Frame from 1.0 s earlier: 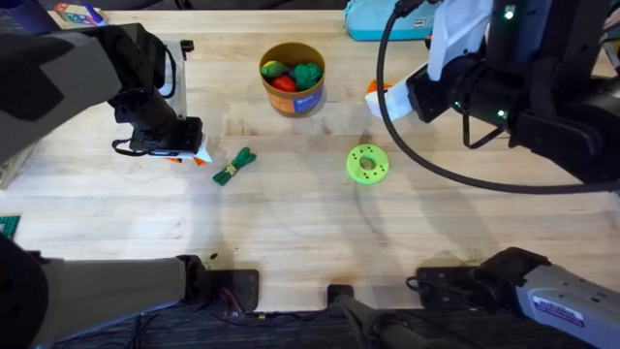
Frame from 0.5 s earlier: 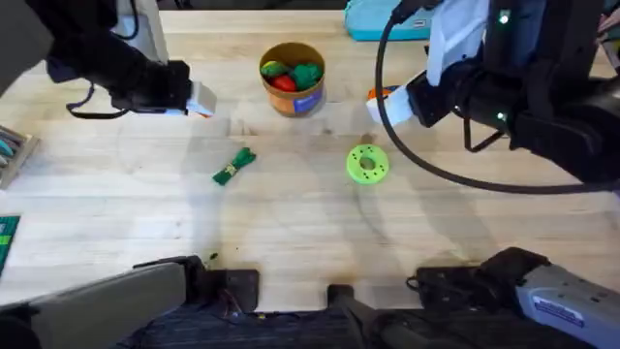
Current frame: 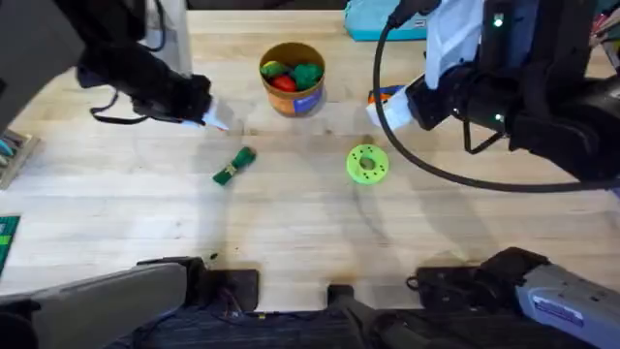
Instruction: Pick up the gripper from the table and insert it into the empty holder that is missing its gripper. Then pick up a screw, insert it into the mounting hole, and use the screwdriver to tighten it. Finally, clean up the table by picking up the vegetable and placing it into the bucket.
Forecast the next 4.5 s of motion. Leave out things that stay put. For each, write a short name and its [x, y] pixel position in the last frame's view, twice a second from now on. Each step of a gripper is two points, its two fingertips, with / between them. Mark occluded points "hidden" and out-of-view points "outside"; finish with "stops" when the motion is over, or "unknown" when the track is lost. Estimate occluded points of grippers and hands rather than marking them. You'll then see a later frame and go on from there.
green bundled toy vegetable: [234, 166] [234, 166] [234, 166] [234, 166] [242, 137] [255, 89] [267, 41] [282, 74] stops
left gripper: [197, 123]/[225, 131] [213, 147]/[242, 162] [225, 162]/[249, 179] [229, 163]/[244, 174] [238, 134]/[249, 142] [250, 85]/[261, 93] [263, 37]/[273, 44] [276, 70]/[289, 77] [264, 61]/[306, 75] [260, 51]/[299, 68]
right gripper: [368, 102]/[373, 93] [370, 109]/[374, 100] [371, 113]/[375, 105] [371, 113]/[375, 105] [371, 113]/[375, 105] [371, 113]/[375, 105] [371, 113]/[375, 105] [371, 113]/[375, 105] [371, 113]/[375, 105] [373, 121]/[377, 112]

